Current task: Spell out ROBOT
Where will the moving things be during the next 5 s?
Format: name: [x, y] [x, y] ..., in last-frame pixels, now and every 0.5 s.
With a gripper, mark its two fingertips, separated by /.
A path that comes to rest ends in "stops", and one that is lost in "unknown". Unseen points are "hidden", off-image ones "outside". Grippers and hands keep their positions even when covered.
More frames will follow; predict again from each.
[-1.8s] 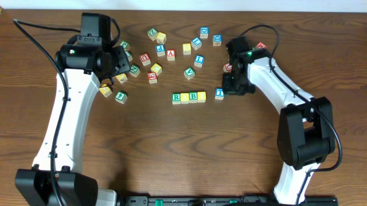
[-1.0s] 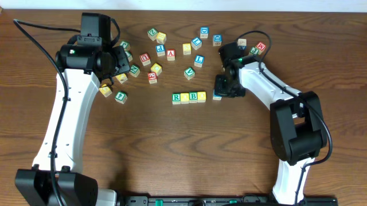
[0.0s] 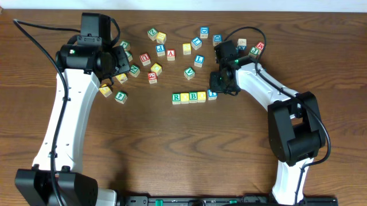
robot's left gripper: [109, 66]/[122, 63] [109, 66]/[122, 63] [109, 66]/[122, 63] [109, 66]/[122, 63] [109, 66]/[122, 63] [109, 66]/[122, 63] [109, 66]/[122, 63] [109, 66]/[122, 63] [109, 66]/[122, 63] [109, 66]/[122, 63] [79, 66]/[107, 59]
robot's right gripper: [217, 87]/[218, 87] [216, 87]/[218, 87] [213, 80]/[215, 80] [212, 85]/[213, 85] [212, 86]/[214, 86] [222, 87]/[225, 88] [222, 95]/[224, 95] [217, 94]/[219, 95] [215, 93]/[218, 94] [216, 94]/[218, 94] [241, 82]/[248, 83]

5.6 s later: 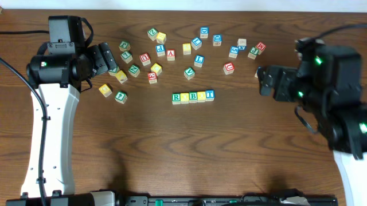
robot's left gripper: [75, 67]/[107, 58] [75, 67]/[107, 58] [75, 67]/[107, 58] [75, 67]/[107, 58] [75, 67]/[107, 58] [75, 67]/[107, 58] [63, 67]/[97, 57] [65, 83]/[100, 76] [84, 118]/[116, 114] [86, 119]/[118, 116] [87, 119]/[118, 116]
robot's right gripper: [259, 71]/[293, 74] [270, 76]/[308, 77] [273, 82]/[312, 76] [262, 115]/[295, 109] [256, 120]/[287, 114] stops

